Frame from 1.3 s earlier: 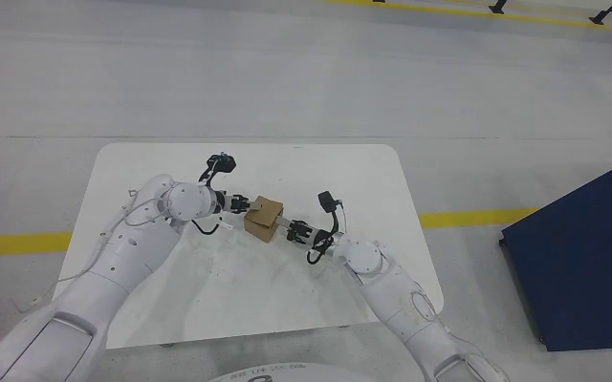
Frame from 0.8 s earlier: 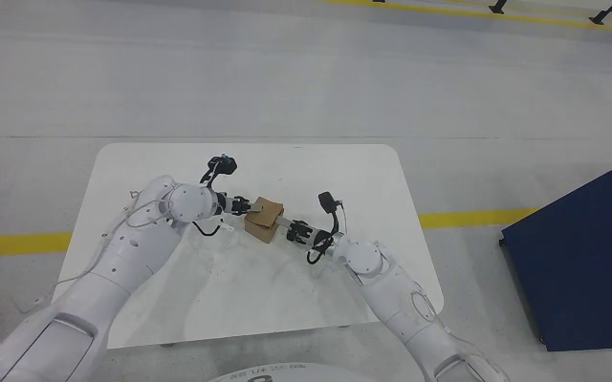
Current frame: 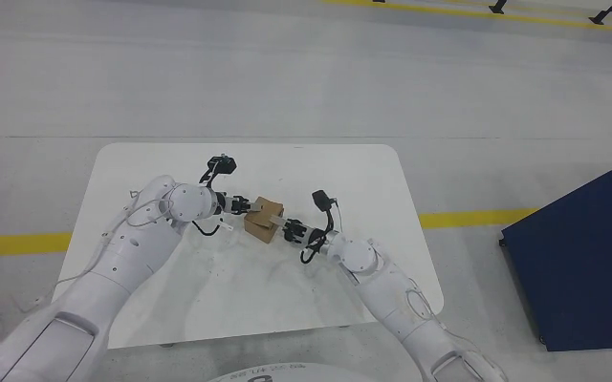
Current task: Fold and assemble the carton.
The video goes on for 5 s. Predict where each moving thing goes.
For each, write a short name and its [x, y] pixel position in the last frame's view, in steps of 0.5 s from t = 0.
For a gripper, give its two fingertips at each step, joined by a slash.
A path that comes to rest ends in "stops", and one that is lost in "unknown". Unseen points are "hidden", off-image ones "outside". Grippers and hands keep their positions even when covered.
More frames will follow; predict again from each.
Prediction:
left gripper: [262, 207]/[262, 209] [262, 207]/[262, 209] [262, 207]/[262, 209] [263, 208]/[263, 210] [249, 178]/[249, 180] [220, 150]/[221, 152] stops
right gripper: [271, 218]/[271, 220] [273, 215]/[273, 217] [275, 212]/[275, 214] [276, 210]/[276, 212] [277, 207]/[277, 209] [276, 209]/[275, 211] [269, 213]/[268, 215] [264, 211]/[263, 213] [270, 211]/[269, 213] [290, 215]/[289, 217] [289, 199]/[288, 201]

